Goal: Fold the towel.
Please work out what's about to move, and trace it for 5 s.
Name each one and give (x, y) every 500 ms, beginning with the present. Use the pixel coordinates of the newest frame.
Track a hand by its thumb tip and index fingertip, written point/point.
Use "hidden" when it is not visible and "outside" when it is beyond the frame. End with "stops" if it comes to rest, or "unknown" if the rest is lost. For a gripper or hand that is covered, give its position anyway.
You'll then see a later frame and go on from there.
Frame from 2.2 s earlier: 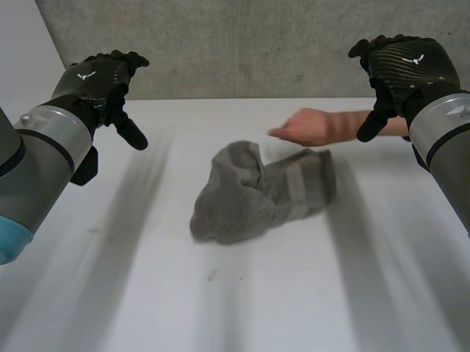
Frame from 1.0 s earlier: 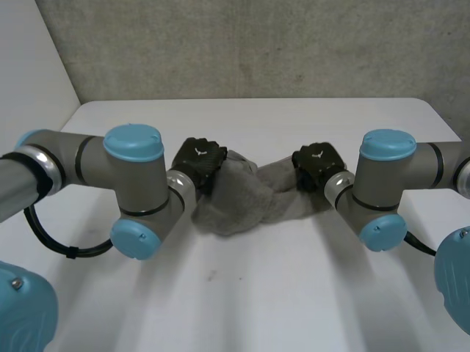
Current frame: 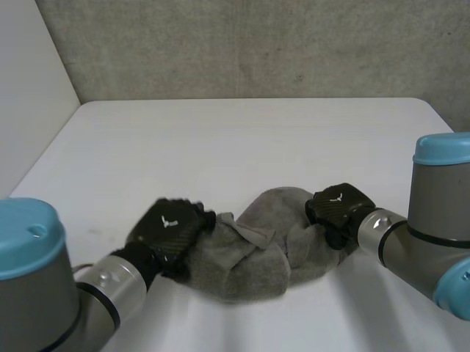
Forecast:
gray towel: (257, 248) (259, 248) (258, 231) (253, 142) (257, 222) (257, 222) (256, 222) (255, 218) (253, 208) (224, 209) (235, 218)
left robot hand: (184, 276)/(212, 222) (214, 241)/(244, 191) (202, 209)/(219, 176) (144, 180)/(160, 143) (144, 274)/(171, 217) (173, 222)/(199, 164) (192, 225)/(211, 183) (184, 211)/(200, 177) (176, 186)/(192, 153) (151, 195)/(170, 150) (153, 208)/(169, 176)
right robot hand: (334, 243)/(310, 216) (361, 266)/(328, 206) (358, 202)/(344, 175) (373, 150)/(358, 125) (366, 235)/(342, 195) (381, 234)/(360, 186) (375, 252)/(352, 202) (373, 253)/(348, 200) (366, 251)/(337, 191) (355, 187)/(337, 158) (340, 161)/(326, 117)

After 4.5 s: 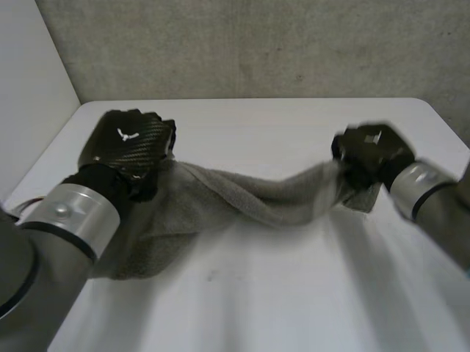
gray towel: (224, 209) (235, 218) (241, 225) (237, 228) (233, 231) (231, 233) (230, 233) (230, 233) (230, 233) (221, 225) (209, 215)
left robot hand: (151, 195)/(170, 150) (153, 208)/(169, 176) (154, 222)/(167, 194) (152, 237)/(166, 204) (146, 248)/(163, 212) (139, 247)/(158, 204) (135, 245)/(158, 192) (147, 266)/(178, 211) (155, 269)/(180, 229) (135, 239)/(157, 201) (109, 203)/(129, 162)
right robot hand: (355, 187)/(337, 158) (340, 161)/(326, 117) (325, 170)/(311, 121) (309, 231)/(290, 190) (291, 275)/(270, 241) (284, 256)/(265, 230) (285, 239)/(269, 218) (289, 253)/(273, 232) (289, 257)/(274, 236) (287, 249)/(272, 226) (284, 238)/(270, 212)

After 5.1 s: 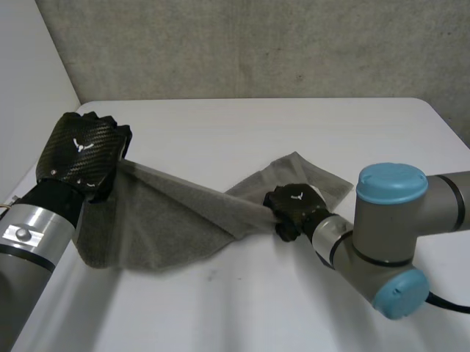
gray towel: (207, 213) (228, 125) (242, 149) (249, 185) (253, 186) (253, 185) (253, 185) (256, 177) (263, 189) (246, 120) (239, 139)
left robot hand: (104, 196)/(123, 154) (91, 130)/(106, 95) (98, 170)/(114, 137) (99, 210)/(116, 176) (90, 210)/(107, 177) (94, 213)/(110, 181) (95, 208)/(110, 176) (94, 179)/(110, 148) (108, 145)/(122, 126) (103, 99)/(114, 84) (103, 162)/(114, 146)
right robot hand: (283, 235)/(269, 209) (312, 155)/(296, 125) (340, 191)/(324, 164) (361, 239)/(347, 213) (378, 241)/(367, 214) (387, 223)/(374, 205) (387, 224)/(373, 205) (414, 147)/(398, 136) (419, 119)/(400, 109) (395, 100)/(379, 86) (379, 171)/(363, 158)

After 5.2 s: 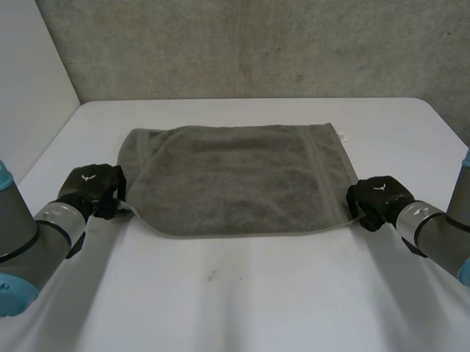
left robot hand: (110, 215)/(122, 198) (108, 214)/(120, 197) (106, 213)/(118, 196) (107, 214)/(119, 196) (111, 218)/(124, 200) (112, 218)/(125, 200) (112, 219)/(125, 201) (113, 221)/(126, 203) (114, 222)/(126, 204) (115, 224)/(126, 206) (115, 225)/(127, 208)
right robot hand: (368, 226)/(354, 213) (367, 226)/(353, 209) (367, 227)/(352, 206) (367, 228)/(352, 204) (368, 231)/(352, 207) (367, 226)/(353, 199) (365, 214)/(354, 188) (364, 211)/(353, 185) (363, 218)/(351, 187) (362, 221)/(348, 187) (359, 213)/(345, 182)

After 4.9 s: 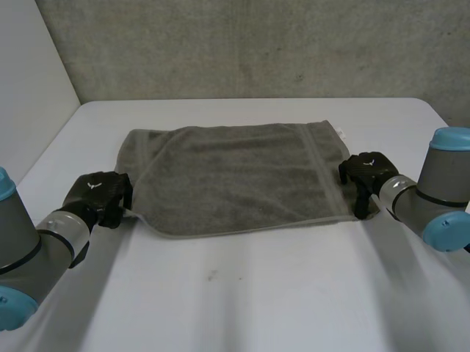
gray towel: (241, 178) (240, 177) (241, 180) (245, 183) (264, 203) (272, 213) (267, 202) (266, 195) (267, 195) (266, 193) (266, 190)
left robot hand: (115, 224)/(127, 208) (115, 226)/(127, 209) (115, 227)/(128, 210) (114, 231)/(127, 213) (108, 247)/(125, 226) (111, 241)/(129, 219) (134, 193)/(147, 178) (148, 167)/(158, 154) (153, 170)/(163, 156) (155, 171)/(166, 148) (155, 167)/(168, 128)
right robot hand: (360, 216)/(344, 182) (357, 206)/(348, 183) (356, 205)/(345, 181) (366, 206)/(353, 193) (407, 231)/(391, 221) (424, 234)/(408, 226) (402, 195)/(391, 186) (389, 164)/(381, 152) (380, 177)/(370, 162) (375, 180)/(364, 155) (376, 164)/(365, 124)

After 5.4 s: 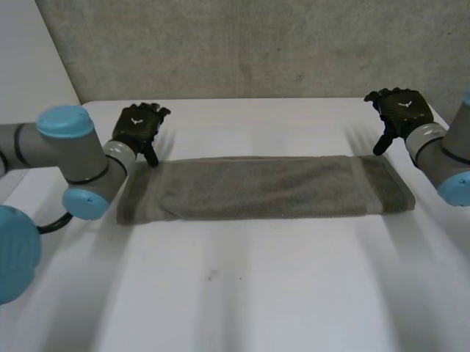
gray towel: (266, 188) (266, 187) (310, 192) (298, 194) (280, 198) (280, 199) (283, 199) (283, 199) (275, 201) (261, 202) (252, 202)
left robot hand: (154, 164)/(169, 111) (145, 198)/(165, 136) (146, 221)/(165, 156) (143, 219)/(163, 153) (172, 199)/(193, 130) (179, 200)/(200, 131) (178, 209)/(198, 139) (173, 211)/(192, 140) (175, 214)/(193, 143) (175, 207)/(192, 135) (175, 200)/(192, 128)
right robot hand: (377, 152)/(366, 99) (407, 195)/(394, 161) outside (246, 185)/(224, 159) (293, 208)/(268, 156) (272, 228)/(242, 181) (231, 246)/(195, 214) (308, 236)/(279, 202) (324, 199)/(305, 171) (277, 206)/(246, 165) (253, 232)/(211, 177)

